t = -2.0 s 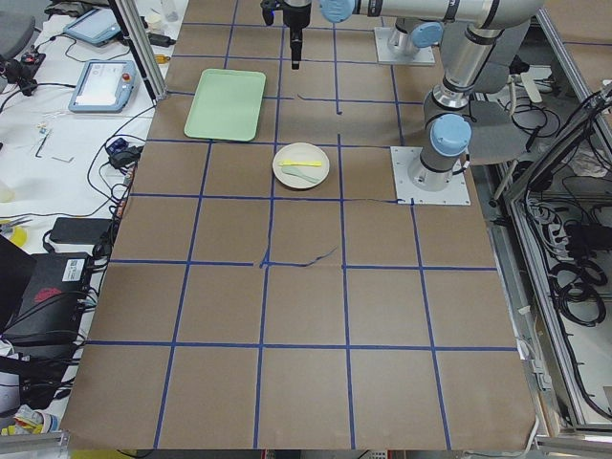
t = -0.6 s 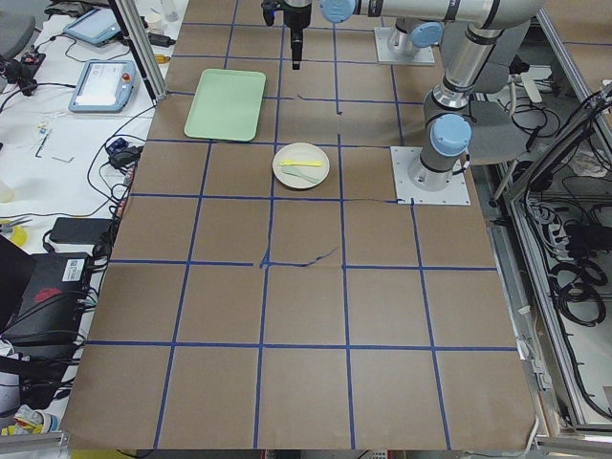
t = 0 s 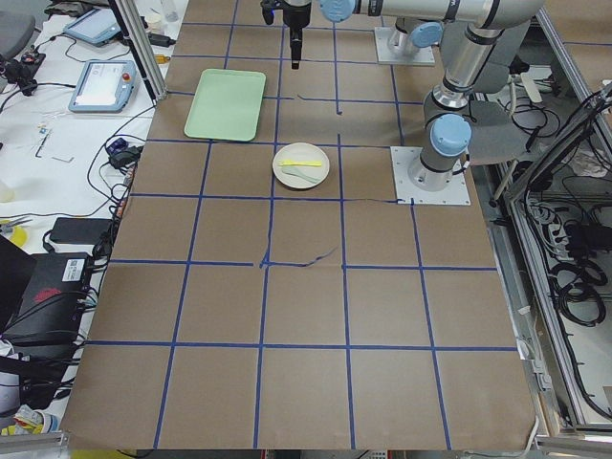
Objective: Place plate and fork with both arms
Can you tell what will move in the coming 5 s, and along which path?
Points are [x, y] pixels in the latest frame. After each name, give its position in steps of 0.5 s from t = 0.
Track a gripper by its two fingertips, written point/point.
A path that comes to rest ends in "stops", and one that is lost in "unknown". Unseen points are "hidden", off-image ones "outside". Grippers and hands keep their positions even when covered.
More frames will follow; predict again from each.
round cream plate: [301, 165] [301, 165] [301, 165] [301, 165] [301, 165] [300, 165] [298, 163] [295, 159] [270, 128] [246, 112] [226, 99]
yellow plastic fork: [300, 164] [300, 164] [300, 164] [300, 164] [300, 164] [300, 163] [299, 162] [295, 159] [274, 130] hidden hidden
pale green spoon: [300, 174] [300, 174] [300, 174] [300, 174] [300, 174] [300, 173] [298, 172] [295, 168] [274, 140] hidden hidden
robot's left gripper: [295, 70]/[294, 52] [295, 72]/[294, 54] [290, 131]/[291, 112] [299, 186]/[301, 165] [301, 192]/[302, 172] [304, 194]/[304, 179] [304, 190]/[304, 186] [294, 180]/[294, 179] [266, 142]/[266, 141] [235, 119]/[235, 118] [229, 118]/[229, 118]

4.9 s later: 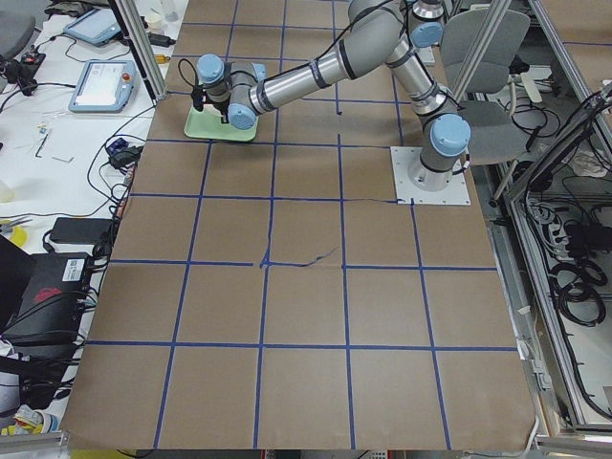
robot's left gripper: [230, 119]/[230, 118] [227, 117]/[227, 116] [230, 117]/[229, 100] [274, 97]/[272, 77] [296, 70]/[294, 51] [301, 68]/[300, 50] stops
robot's right gripper: outside outside outside outside outside [289, 4]/outside [252, 50]/[256, 36] [226, 85]/[230, 72] [228, 96]/[229, 89] [230, 101]/[231, 93] [231, 100]/[231, 97]

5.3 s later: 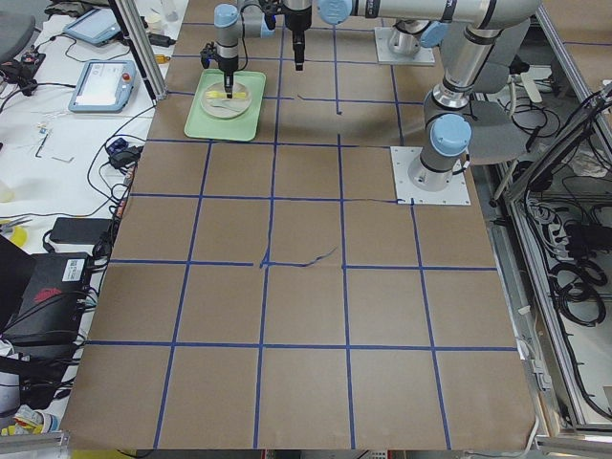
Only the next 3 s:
yellow plastic fork: [226, 95] [224, 83] [223, 75] stops
robot's right gripper: [230, 98]/[231, 96] [225, 81]/[225, 79] [229, 80]/[229, 77] [229, 70]/[230, 60] [248, 18]/[249, 5] outside outside

